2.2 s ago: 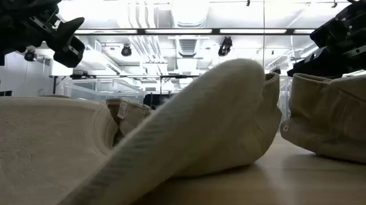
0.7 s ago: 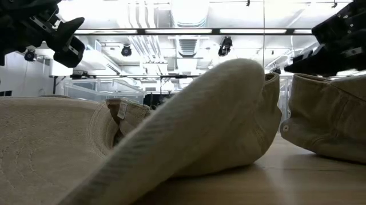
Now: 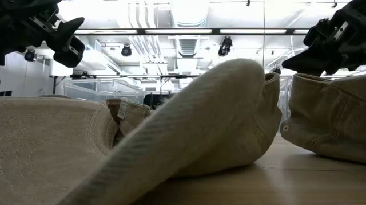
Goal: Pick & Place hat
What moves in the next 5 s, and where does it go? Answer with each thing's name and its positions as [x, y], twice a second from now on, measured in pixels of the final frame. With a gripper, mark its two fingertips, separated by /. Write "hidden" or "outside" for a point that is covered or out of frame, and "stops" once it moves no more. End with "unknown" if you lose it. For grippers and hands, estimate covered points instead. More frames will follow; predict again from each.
tan baseball cap: [335, 118] [335, 118] [335, 118] [335, 118] [335, 118] [335, 118] [335, 118] [334, 119] [333, 120] [331, 122] [325, 108]
robot's right gripper: [283, 65]/[283, 65] [293, 69]/[293, 69] [336, 54]/[334, 64] [364, 36]/outside outside outside outside outside outside outside outside

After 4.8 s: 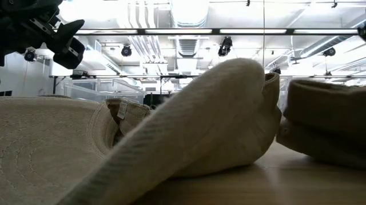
tan baseball cap: [331, 123] [317, 85] [303, 47] [285, 25] [265, 23] [253, 35] [245, 58] hidden hidden hidden hidden
clear plastic bin: [249, 105] [249, 105] [249, 105] [249, 105] [249, 105] [249, 105] [249, 105] [249, 105] [241, 105] stops
robot's right gripper: outside outside outside [313, 13]/[313, 13] [286, 5]/[286, 5] [278, 19]/[278, 19] [264, 47]/[264, 47] [258, 68]/[258, 68] [255, 81]/[255, 81] [247, 69]/[257, 72] [243, 47]/[253, 54]

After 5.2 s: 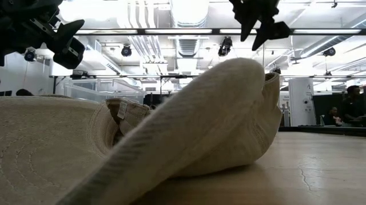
tan baseball cap: [143, 137] [143, 137] [143, 137] [143, 137] [143, 137] [144, 138] [161, 136] [185, 118] [209, 73] [233, 14] [226, 14]
robot's right gripper: [243, 41]/[253, 50] [241, 20]/[252, 35] [270, 25]/[281, 45] [290, 29]/[310, 57] [257, 86]/[290, 112] [234, 94]/[264, 117] [251, 106]/[253, 108] [251, 69]/[252, 70] outside outside [249, 1]/[249, 2]

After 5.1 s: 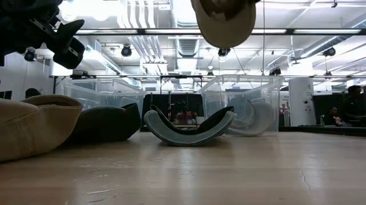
tan baseball cap: [224, 14] [226, 40] [229, 66] [234, 89] [235, 105] [236, 108] stops
robot's left gripper: [78, 23]/[59, 4] [78, 23]/[59, 4] [78, 23]/[59, 4] [78, 23]/[59, 4] [78, 23]/[58, 4] [78, 23]/[59, 4] [78, 23]/[59, 4] [78, 23]/[58, 4] [78, 23]/[59, 4] [78, 15]/outside [84, 13]/outside
robot's right gripper: [249, 4]/[250, 5] [249, 33]/[250, 33] [249, 56]/[249, 56] [249, 74]/[249, 74] [249, 74]/[255, 76] [242, 54]/[250, 59] [233, 38]/[240, 46] [225, 16]/[230, 28] [220, 5]/[224, 17] [217, 24]/[218, 33] [210, 35]/[210, 42]

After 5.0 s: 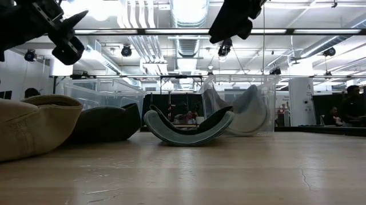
dark green baseball cap: [85, 123] [85, 123] [85, 123] [85, 123] [85, 123] [85, 123] [83, 114] [89, 89] [94, 65] [97, 43] [100, 27]
dark cap with gray-green brim: [189, 128] [189, 128] [189, 128] [189, 128] [189, 128] [189, 128] [192, 128] [200, 128] stops
robot's left gripper: [84, 13]/outside [94, 31]/[87, 10] [83, 39]/[86, 21] [30, 69]/[42, 57] [13, 99]/[27, 91] [15, 114]/[28, 107] [43, 97]/[44, 97] [62, 64]/[63, 63] [69, 38]/[69, 38] [73, 13]/[73, 13] [76, 13]/[76, 13]
robot's right gripper: [210, 35]/[210, 42] [202, 37]/[202, 42] [201, 42]/[201, 46] [200, 42]/[200, 45] [203, 49]/[203, 51] [204, 52]/[204, 54] [205, 54]/[204, 56] [205, 54]/[204, 56] [205, 54]/[204, 56] [202, 51]/[202, 53] [200, 48]/[200, 51]

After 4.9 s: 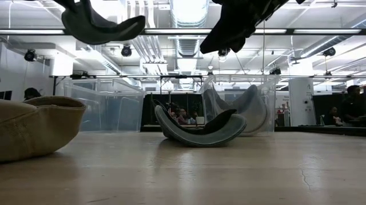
dark green baseball cap: [101, 25] [96, 35] [101, 55] [104, 72] [104, 82] [104, 95] [102, 109] stops
robot's left gripper: [76, 12]/[76, 11] [75, 21]/[75, 21] [87, 39]/[88, 39] [91, 57]/[91, 57] [95, 65]/[95, 65] [93, 78]/[93, 79] [94, 84]/[98, 85] [95, 70]/[102, 71] [107, 46]/[115, 43] [116, 28]/[123, 23] [117, 28]/[123, 22]
robot's right gripper: [200, 49]/[200, 51] [197, 44]/[197, 46] [196, 42]/[196, 45] [196, 43]/[196, 45] [196, 43]/[196, 46] [197, 44]/[197, 46] [197, 45]/[197, 47] [204, 49]/[204, 53] [244, 93]/[246, 97] [238, 106]/[244, 114] [237, 113]/[243, 120]

